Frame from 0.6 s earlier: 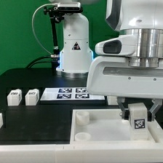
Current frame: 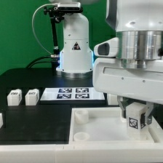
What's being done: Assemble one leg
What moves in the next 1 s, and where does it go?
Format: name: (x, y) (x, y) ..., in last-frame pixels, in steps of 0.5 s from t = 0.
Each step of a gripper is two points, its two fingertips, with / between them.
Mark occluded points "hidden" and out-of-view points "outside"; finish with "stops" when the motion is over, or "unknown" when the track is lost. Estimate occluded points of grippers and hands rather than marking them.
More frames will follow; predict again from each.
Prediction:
white square tabletop: (110, 128) (109, 127) (107, 124)
gripper: (130, 119)/(144, 122) (135, 119)/(137, 124) (137, 118)/(132, 125)

